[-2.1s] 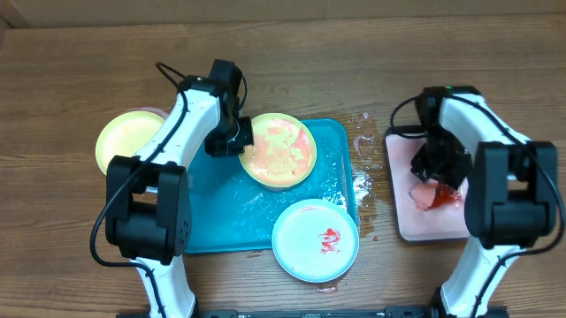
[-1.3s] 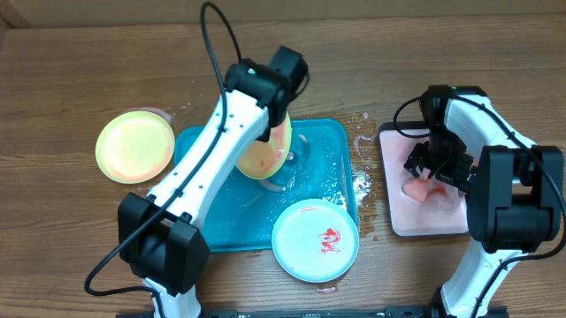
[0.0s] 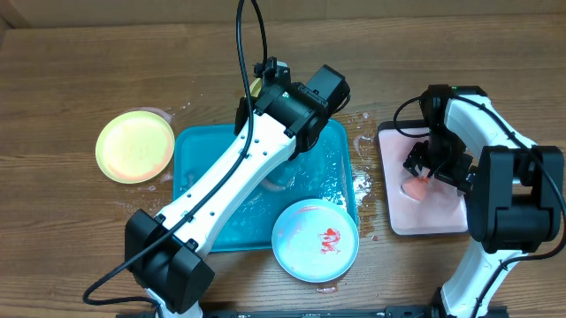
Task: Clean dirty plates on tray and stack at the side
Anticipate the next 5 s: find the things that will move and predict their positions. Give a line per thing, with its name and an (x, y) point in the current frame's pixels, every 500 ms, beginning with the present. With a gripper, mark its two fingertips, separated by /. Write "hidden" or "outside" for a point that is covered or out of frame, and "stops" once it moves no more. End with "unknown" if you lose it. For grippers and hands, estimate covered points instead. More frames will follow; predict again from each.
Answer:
yellow plate with red smears: (262, 115) (273, 132) (251, 132) (263, 124) (266, 120) (267, 119) (268, 134) (261, 141) (247, 136) (233, 130) (177, 138)
robot's left gripper: (242, 113)/(242, 113) (236, 113)/(236, 113) (216, 113)/(217, 113) (248, 110)/(249, 110) (254, 107)/(254, 107) (255, 107)/(255, 107) (262, 120)/(262, 120) (214, 127)/(214, 128) (242, 128)/(243, 128) (200, 135)/(200, 135) (148, 161)/(148, 160)

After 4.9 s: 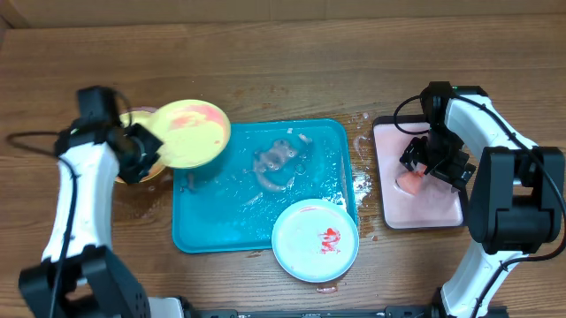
yellow plate with red smears: (187, 134) (137, 151) (128, 158) (133, 149) stops
pink sponge: (415, 179) (413, 178) (413, 178) (413, 178) (413, 178) (413, 178) (413, 178) (410, 166) (410, 160) (409, 154) (409, 152)
robot's left gripper: (154, 158)/(154, 158) (111, 184)/(111, 184) (107, 195)/(110, 188) (111, 172)/(116, 163) (142, 158)/(148, 152) (227, 169)/(266, 167) (255, 179)/(289, 186) (257, 177)/(291, 184) (255, 173)/(293, 184) (263, 175)/(285, 182) (269, 183)/(291, 194)
robot's right gripper: (414, 173)/(452, 190) (412, 172)/(450, 190) (411, 172)/(449, 190) (411, 172)/(450, 190) (411, 172)/(449, 191) (411, 172)/(449, 191) (412, 173)/(451, 191) (418, 153)/(459, 174) (413, 146)/(451, 167) (401, 138)/(438, 162) (401, 135)/(438, 160)

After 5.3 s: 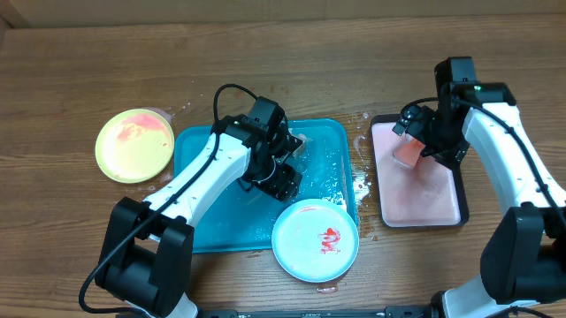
light blue plate: (315, 240) (315, 240) (315, 240) (315, 240) (316, 240) (318, 241) (319, 227) (305, 198) (291, 180) (284, 175) (287, 176)
pink sponge: (409, 152) (406, 153) (405, 155) (413, 160) (424, 166) (424, 166) (424, 166) (415, 164) (369, 156) (314, 150) (306, 164)
robot's left gripper: (271, 182)/(295, 196) (270, 184)/(295, 197) (270, 184)/(295, 198) (270, 183)/(296, 197) (266, 193)/(290, 206) (273, 224)/(292, 232) (283, 221)/(283, 221) (267, 192)/(267, 192) (254, 185)/(255, 185) (243, 179)/(243, 179) (251, 180)/(251, 180)
robot's right gripper: (400, 134)/(437, 158) (398, 140)/(417, 154) (401, 150)/(402, 150) (413, 160)/(413, 160) (429, 171)/(430, 171) (429, 171)/(430, 171) (430, 172)/(430, 172) (420, 166)/(420, 166) (361, 163)/(361, 163) (313, 156)/(313, 156) (282, 181)/(282, 181)

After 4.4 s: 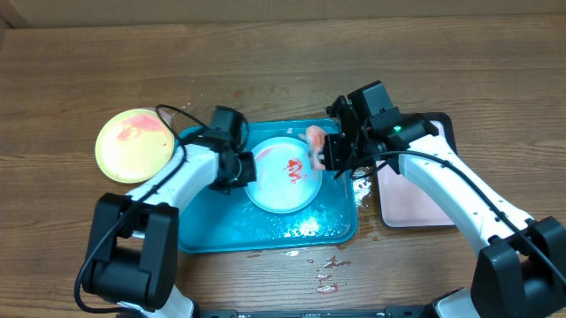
light blue plate: (283, 175) (286, 176) (289, 177) (291, 176) (290, 174) (290, 175) (298, 177) (303, 179) (299, 180) (295, 180) (293, 180)
pink sponge: (316, 147) (308, 161) (300, 176) (316, 170) (299, 160) (290, 163) (314, 167) (331, 170) (325, 167) (319, 164) (311, 169)
robot's left gripper: (245, 179)/(245, 179) (250, 180)/(250, 180) (253, 181)/(253, 181) (255, 181)/(255, 181) (252, 182)/(252, 182) (251, 182)/(251, 182) (261, 183)/(261, 183) (263, 183)/(263, 183) (255, 182)/(255, 182) stops
robot's right gripper: (319, 158)/(319, 158) (287, 176)/(288, 176) (293, 189)/(294, 189) (326, 178)/(326, 178) (296, 170)/(296, 170) (281, 171)/(281, 171) (323, 183)/(323, 183) (337, 176)/(337, 176) (291, 182)/(292, 182) (304, 163)/(304, 163) (323, 177)/(323, 177)

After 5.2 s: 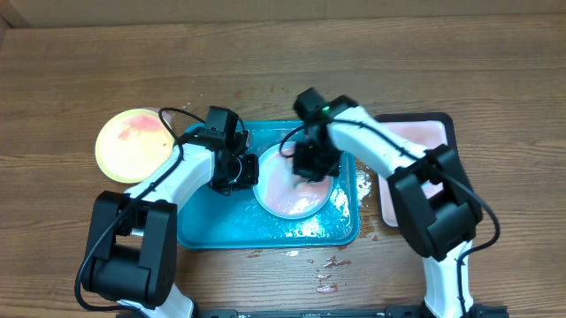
light blue plate: (293, 180) (293, 180) (297, 182) (301, 184) (298, 181) (298, 181) (298, 181) (298, 181) (290, 175) (276, 169) (256, 157)
pink sponge: (307, 173) (283, 161) (305, 165) (327, 169) (358, 140) (417, 155) (416, 180) (421, 175) stops
robot's left gripper: (255, 182)/(255, 182) (254, 182)/(255, 182) (255, 183)/(255, 183) (259, 182)/(259, 182) (259, 182)/(259, 182) (259, 181)/(259, 181) (259, 181)/(259, 181) (258, 181)/(259, 181) (255, 176)/(255, 176) (238, 163)/(238, 163) (213, 154)/(213, 154)
robot's right gripper: (305, 181)/(305, 181) (286, 169)/(286, 169) (306, 169)/(306, 169) (333, 174)/(333, 174) (361, 138)/(361, 138) (419, 154)/(419, 154) (408, 175)/(435, 189) (407, 141)/(445, 162) (436, 89)/(482, 117) (467, 67)/(524, 92) (463, 69)/(520, 92)

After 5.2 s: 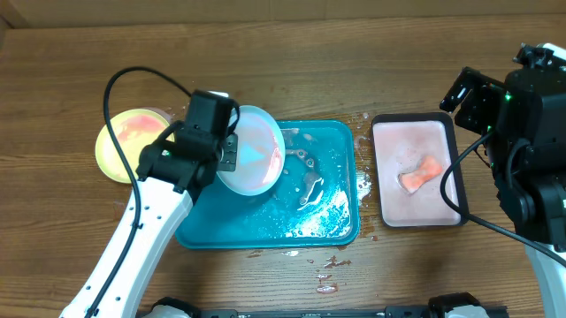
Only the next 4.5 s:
light blue plate: (249, 150) (241, 142) (234, 135) (230, 129) (231, 126) (231, 125) (231, 126) (231, 126) (231, 126) (225, 132)
robot's left gripper: (213, 141)/(213, 141) (218, 125)/(219, 125) (222, 119)/(222, 119) (216, 114)/(217, 114) (219, 108)/(220, 108) stops

